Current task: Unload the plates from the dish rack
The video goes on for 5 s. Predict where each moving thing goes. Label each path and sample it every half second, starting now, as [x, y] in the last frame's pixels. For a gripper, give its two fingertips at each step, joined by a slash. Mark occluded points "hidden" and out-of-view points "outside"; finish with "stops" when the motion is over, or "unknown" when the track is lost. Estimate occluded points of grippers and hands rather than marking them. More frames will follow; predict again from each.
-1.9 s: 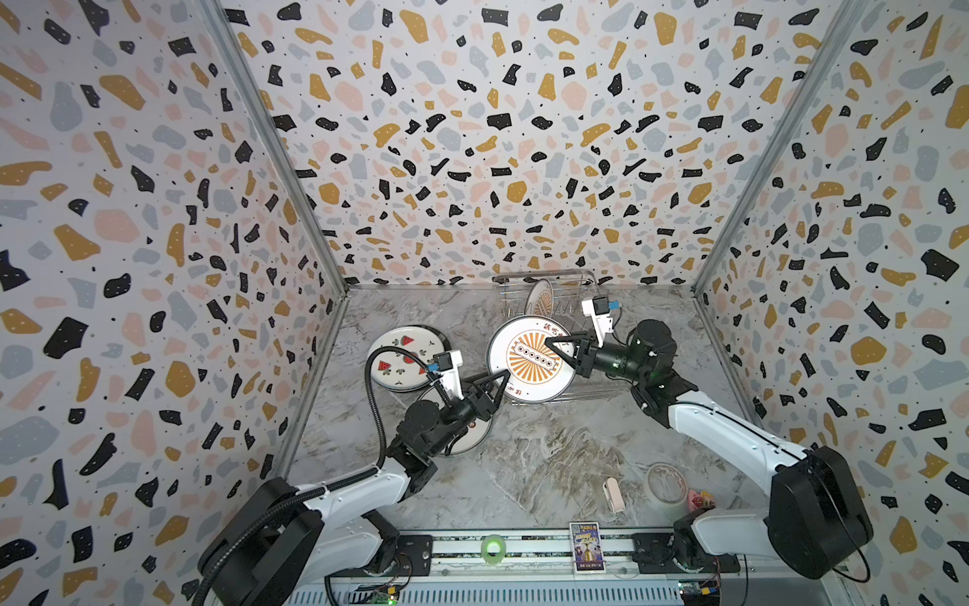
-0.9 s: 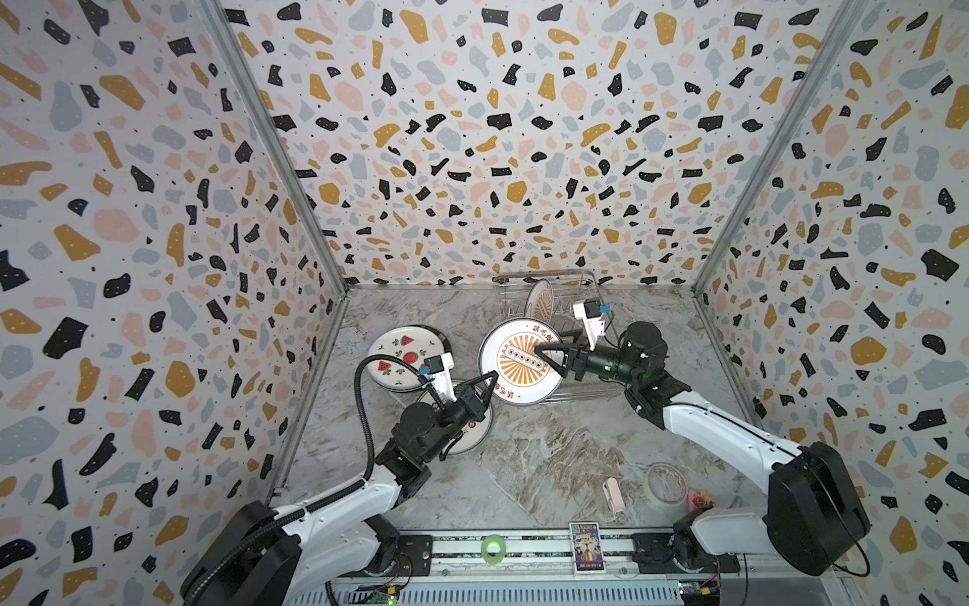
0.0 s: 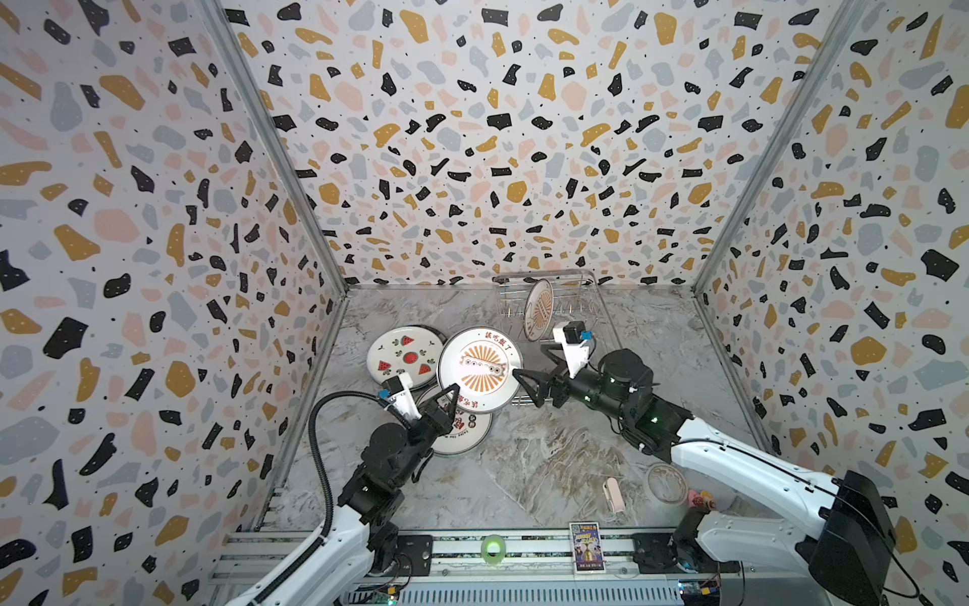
white plate with orange sunburst: [480, 370] [460, 390] [450, 409] stops
robot's left gripper: [456, 387]/[457, 386] [435, 407]/[436, 406] [431, 430]/[431, 429] [431, 438]/[432, 436] [424, 440]/[430, 427] [410, 440]/[420, 422] [409, 414]/[427, 390] [447, 370]/[471, 366] [460, 357]/[486, 357] stops
robot's right gripper: [515, 370]/[542, 348] [487, 397]/[516, 372] [465, 417]/[496, 388] [467, 412]/[499, 385] [468, 410]/[500, 383] [471, 407]/[504, 380] [509, 356]/[546, 341] [541, 301]/[572, 299] [543, 291]/[555, 290] stops

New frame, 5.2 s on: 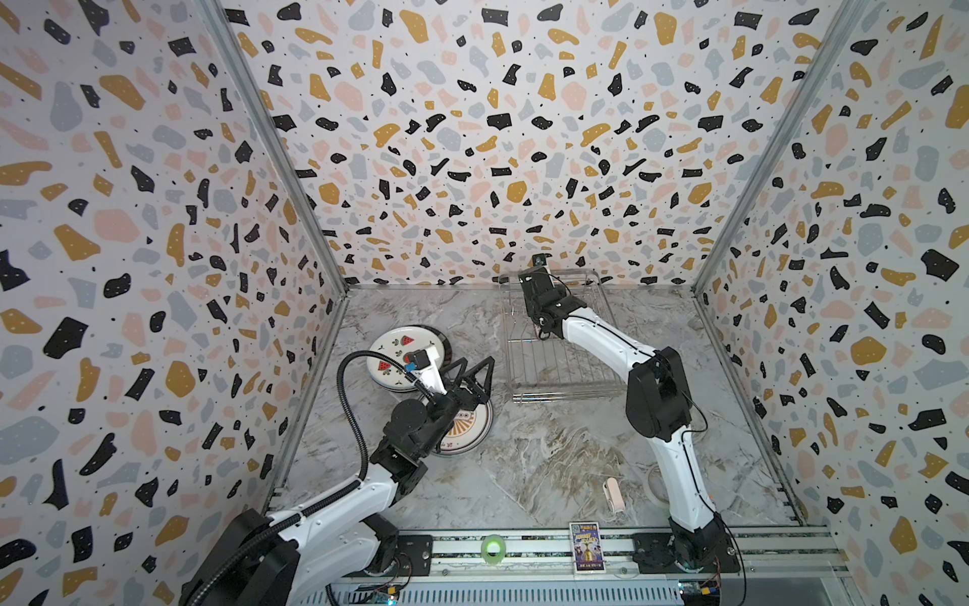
white plate with orange sunburst: hidden hidden hidden [557, 313] [554, 341] [536, 368] [525, 381] [520, 385] [507, 384] [491, 381] [476, 378]
robot's left gripper: [466, 359]/[492, 360] [462, 361]/[487, 362] [461, 364]/[486, 364] [457, 371]/[480, 372] [467, 379]/[490, 386] [483, 390]/[499, 397] [487, 397]/[492, 398] [489, 398]/[491, 399] [490, 399]/[491, 399] [486, 401]/[486, 401] [452, 392]/[452, 392]
robot's right gripper: [547, 292]/[550, 291] [543, 289]/[546, 288] [548, 274]/[552, 274] [571, 296]/[574, 296] [581, 328]/[583, 327] [559, 350]/[561, 350] [540, 360]/[542, 359] [537, 367]/[538, 366] [530, 370]/[533, 368] [523, 378]/[538, 365] [520, 388]/[541, 369]

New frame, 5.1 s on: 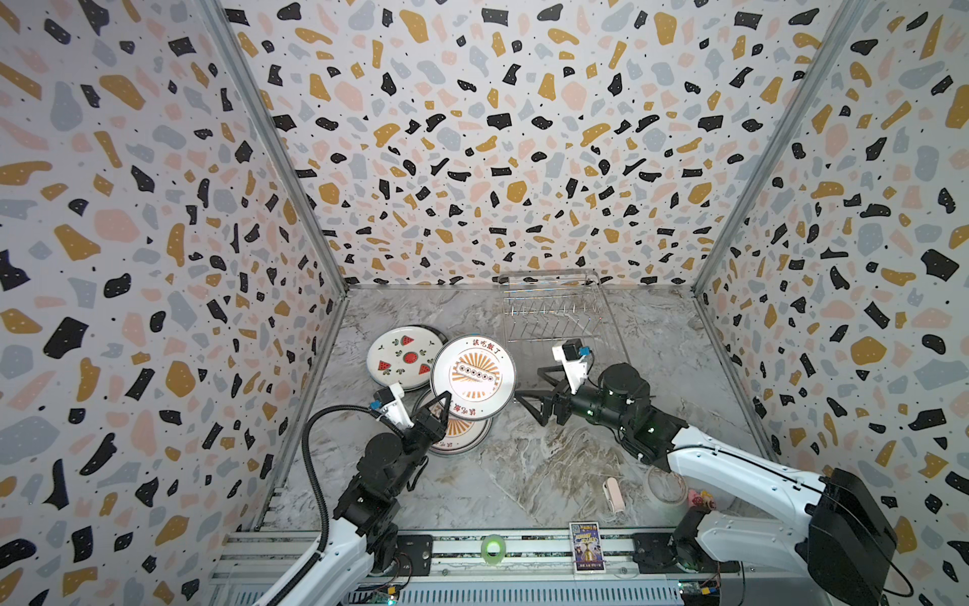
white plate with orange sunburst: [472, 377] [450, 398] [449, 410] stops
robot's left gripper: [448, 394]/[449, 394] [429, 419]/[430, 418] [429, 431]/[430, 430] [424, 436]/[431, 424] [415, 438]/[425, 421] [411, 437]/[423, 420] [382, 392]/[409, 366] [340, 391]/[377, 361] [340, 410]/[378, 386] [337, 402]/[376, 379] [351, 393]/[390, 376]
robot's right gripper: [515, 394]/[537, 373] [495, 409]/[520, 382] [485, 410]/[511, 382] [485, 409]/[512, 381] [486, 407]/[514, 380] [488, 405]/[517, 378] [559, 339]/[596, 331] [657, 354]/[699, 365] [649, 377]/[690, 384] [638, 374]/[677, 376] [638, 373]/[678, 375]

